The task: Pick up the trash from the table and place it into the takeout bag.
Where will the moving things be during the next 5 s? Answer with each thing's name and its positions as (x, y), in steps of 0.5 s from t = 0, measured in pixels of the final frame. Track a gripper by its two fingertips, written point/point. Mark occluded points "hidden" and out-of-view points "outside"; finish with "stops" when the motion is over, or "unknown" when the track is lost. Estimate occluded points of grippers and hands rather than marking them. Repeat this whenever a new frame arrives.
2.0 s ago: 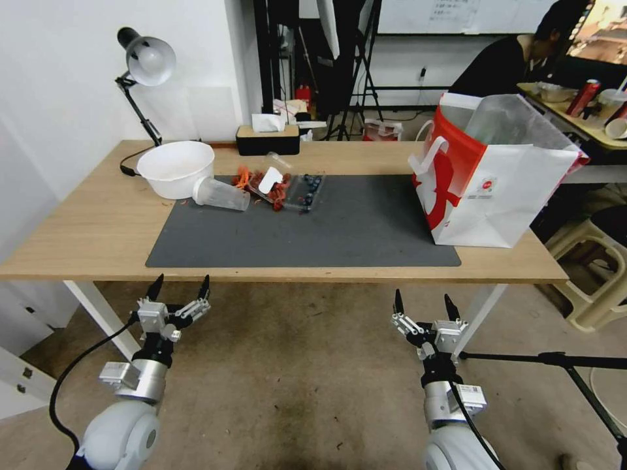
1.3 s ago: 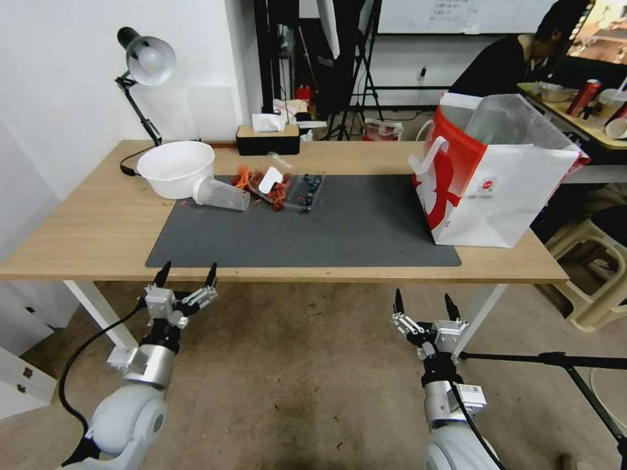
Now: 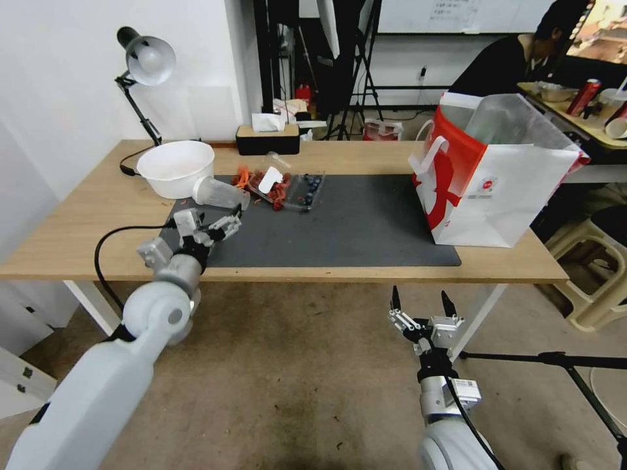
clear plastic cup with white lid: (220, 195) (220, 195) (220, 195) (220, 195) (220, 193) (220, 192) (219, 191) (226, 180) (248, 154) (270, 127) (320, 98)
robot's left gripper: (206, 214)/(241, 205) (214, 207)/(242, 188) (228, 204)/(252, 180) (226, 202)/(251, 179) (217, 202)/(242, 180) (216, 202)/(239, 181) (221, 201)/(232, 191) (224, 207)/(226, 205) (228, 202)/(228, 202) (259, 164)/(259, 164) (327, 112)/(327, 112)

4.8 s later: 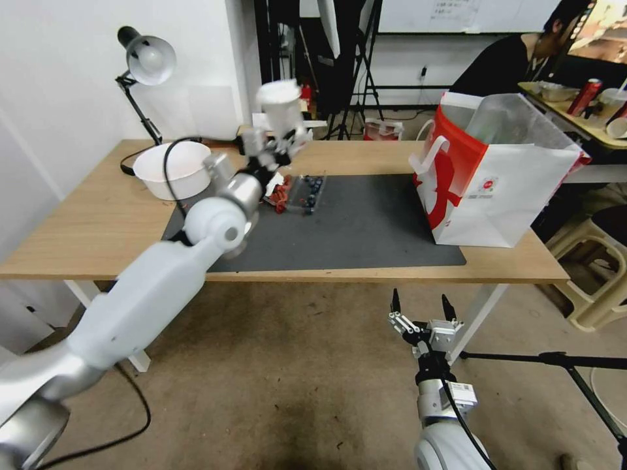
clear plastic cup with white lid: (283, 112) (374, 78) (447, 59) (486, 71) (494, 91) hidden hidden hidden hidden hidden hidden
robot's left gripper: (292, 134)/(292, 134) (383, 100)/(383, 100) (453, 82)/(453, 82) (503, 93)/(504, 93) (487, 111)/(487, 111) (476, 104)/(506, 106) (430, 96)/(482, 92) (352, 121)/(393, 116) (300, 135)/(337, 131) (243, 156)/(278, 151) (219, 173)/(256, 171)

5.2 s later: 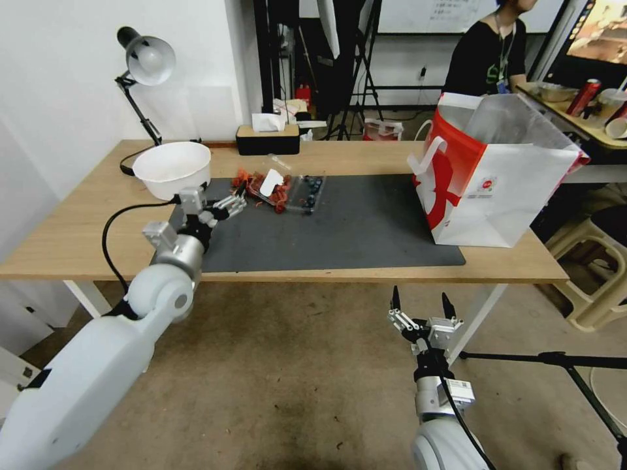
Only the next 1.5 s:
robot's left gripper: (208, 184)/(246, 182) (187, 211)/(227, 210) (176, 226)/(217, 227) (165, 249)/(208, 250)

